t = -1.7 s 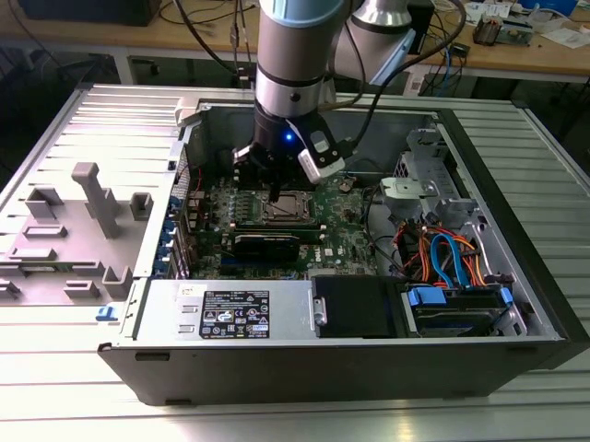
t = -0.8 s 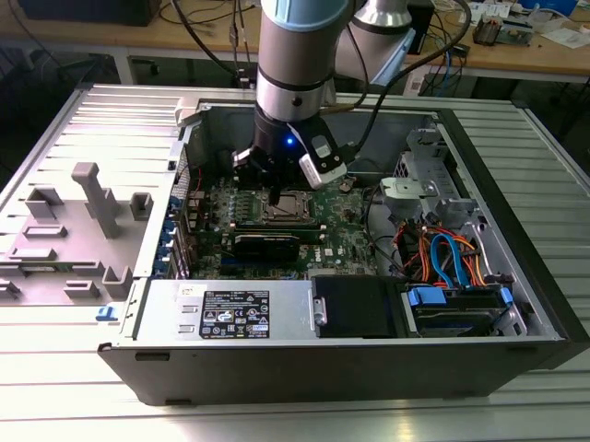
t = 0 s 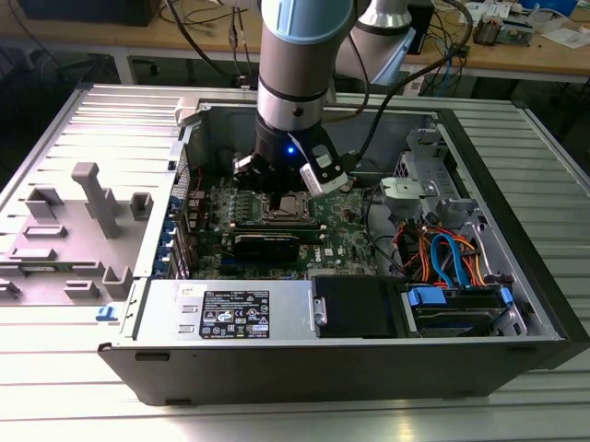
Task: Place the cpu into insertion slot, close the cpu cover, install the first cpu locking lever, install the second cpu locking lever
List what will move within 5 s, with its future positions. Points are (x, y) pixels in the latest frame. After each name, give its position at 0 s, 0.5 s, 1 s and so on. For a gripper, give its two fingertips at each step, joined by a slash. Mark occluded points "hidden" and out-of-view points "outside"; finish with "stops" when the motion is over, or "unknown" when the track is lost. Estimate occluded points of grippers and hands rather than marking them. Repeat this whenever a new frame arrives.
gripper: (275, 205)/(274, 205) (274, 207)/(274, 207) (274, 210)/(274, 210) (271, 212)/(270, 212) (268, 214)/(268, 214) (266, 215)/(266, 215) (265, 217)/(265, 217) stops

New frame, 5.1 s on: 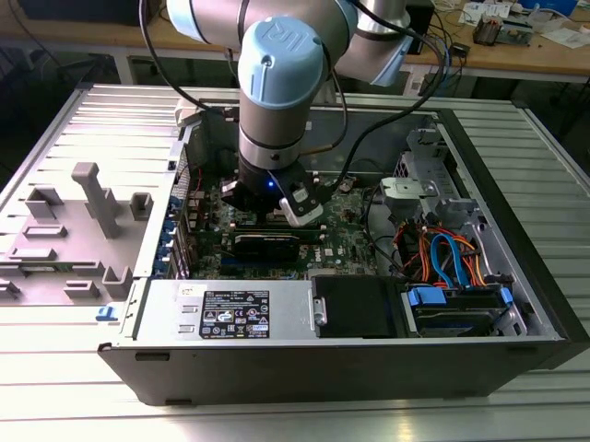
gripper: (261, 218)/(260, 218) (261, 218)/(260, 218) (261, 218)/(260, 218) (260, 218)/(260, 218) (260, 219)/(260, 219) (260, 219)/(260, 219) (261, 216)/(260, 216) (260, 211)/(260, 211) stops

